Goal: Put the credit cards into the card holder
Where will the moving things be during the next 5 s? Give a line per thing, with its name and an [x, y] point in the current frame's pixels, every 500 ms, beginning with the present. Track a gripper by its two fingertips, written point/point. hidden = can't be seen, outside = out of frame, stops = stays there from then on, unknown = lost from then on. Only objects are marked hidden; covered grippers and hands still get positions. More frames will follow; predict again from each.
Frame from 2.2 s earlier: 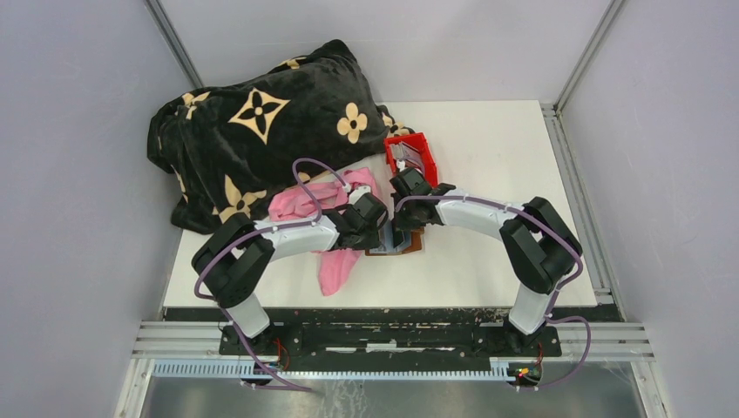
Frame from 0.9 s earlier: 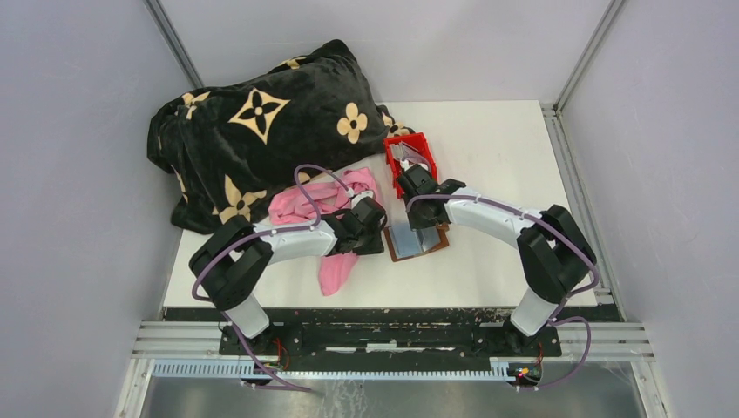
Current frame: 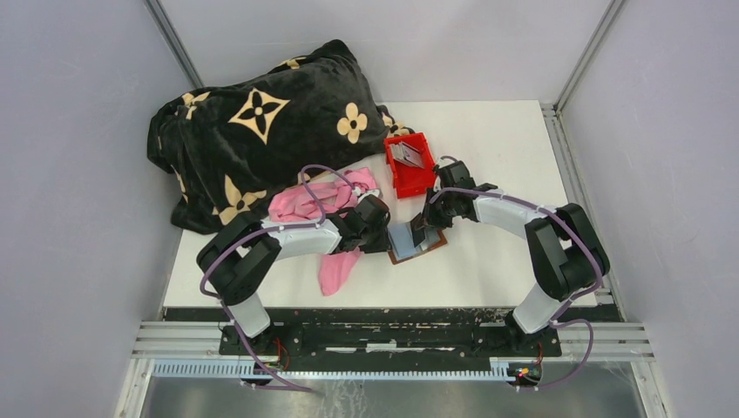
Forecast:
brown leather card holder: [415, 239] [417, 236] [417, 235] [418, 234] [421, 233] [426, 234] [433, 234] [434, 235] stops
black credit card: [418, 229] [419, 227] [418, 227] [419, 229] [421, 231] [424, 233] [433, 235] [434, 236] stops
robot's left gripper: [386, 248]/[390, 248] [389, 247]/[393, 246] [388, 246]/[392, 245] [388, 241]/[392, 241] [388, 237]/[392, 236] [393, 231]/[395, 231] [393, 231]/[396, 230] [398, 230]/[398, 230] [404, 237]/[404, 237] stops
robot's right gripper: [417, 227]/[417, 227] [417, 227]/[417, 227] [415, 230]/[415, 230] [413, 231]/[413, 231] [413, 230]/[414, 231] [416, 230]/[428, 233] [419, 230]/[435, 234] stops

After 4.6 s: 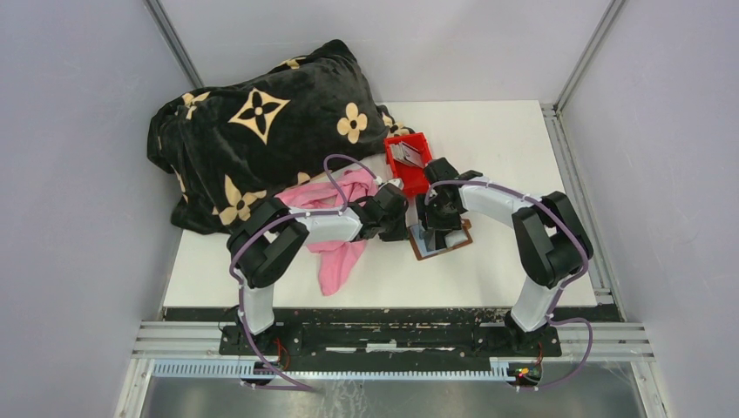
black credit card: [439, 238] [439, 238] [439, 238] [439, 237] [438, 236] [435, 236] [428, 236] [420, 235] stops
robot's left gripper: [408, 238]/[408, 238] [408, 238]/[408, 238] [409, 238]/[409, 238] [410, 238]/[410, 238] [409, 238]/[409, 238] [408, 236]/[408, 236] [401, 233]/[401, 233] [396, 234]/[398, 234] [391, 235]/[395, 234] [390, 239]/[395, 238] [397, 246]/[402, 245]
robot's right gripper: [421, 236]/[440, 235] [418, 237]/[440, 235] [418, 237]/[438, 235] [417, 237]/[439, 233] [418, 237]/[437, 233] [417, 236]/[434, 231] [408, 234]/[430, 228] [405, 232]/[429, 225] [405, 227]/[430, 220] [419, 215]/[446, 207] [431, 218]/[456, 208]

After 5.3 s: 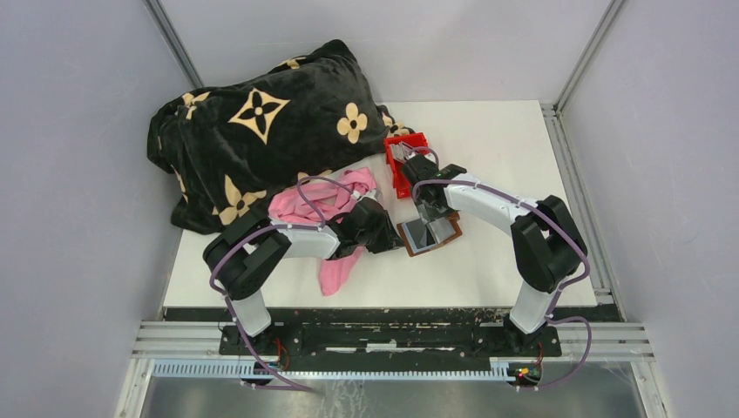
robot's left gripper: [398, 246]/[403, 245] [399, 247]/[403, 245] [394, 248]/[400, 246] [393, 247]/[399, 245] [401, 241]/[404, 240] [403, 241]/[406, 240] [402, 241]/[405, 239] [402, 242]/[405, 241] [406, 239]/[410, 238] [407, 234]/[411, 233] [421, 222]/[425, 221]
robot's right gripper: [435, 217]/[459, 208] [445, 218]/[460, 211] [454, 214]/[459, 212] [461, 216]/[462, 216] [461, 221]/[462, 221] [459, 224]/[459, 224] [459, 224]/[459, 224] [459, 224]/[459, 224] [459, 225]/[459, 225] [457, 226]/[457, 226] [449, 231]/[449, 231]

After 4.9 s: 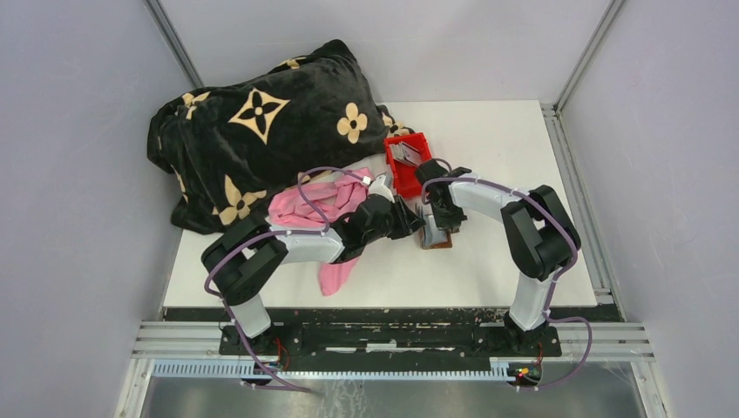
robot's left gripper: [420, 222]/[424, 221] [423, 226]/[427, 225] [427, 228]/[432, 227] [430, 229]/[435, 228] [428, 234]/[433, 233] [427, 241]/[431, 241] stops

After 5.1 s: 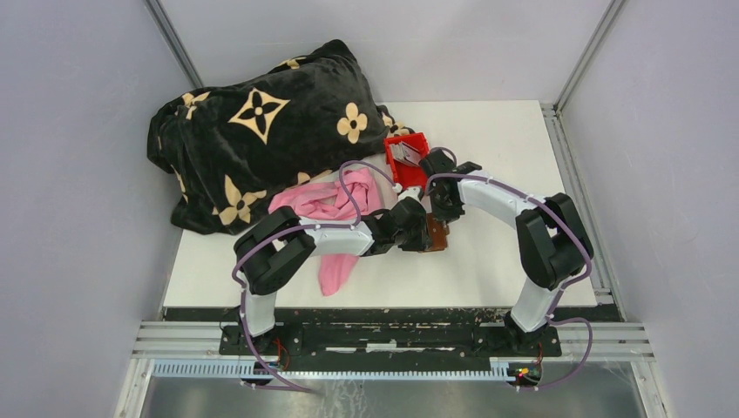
robot's right gripper: [442, 221]/[446, 221] [440, 220]/[444, 220] [441, 224]/[445, 223] [444, 224]/[444, 224] [441, 225]/[441, 225] [439, 226]/[439, 226] [433, 228]/[433, 228] [431, 226]/[431, 226] stops

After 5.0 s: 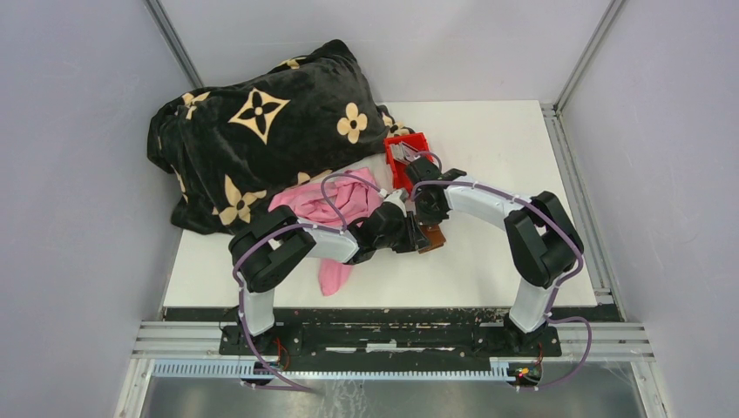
robot's right gripper: [426, 225]/[426, 225] [427, 224]/[427, 224] [426, 226]/[426, 226] [427, 227]/[427, 227] [428, 226]/[428, 226] [429, 226]/[429, 226] [430, 228]/[430, 228] [430, 228]/[430, 228] [434, 229]/[434, 229] [438, 232]/[438, 232] [442, 236]/[449, 241]

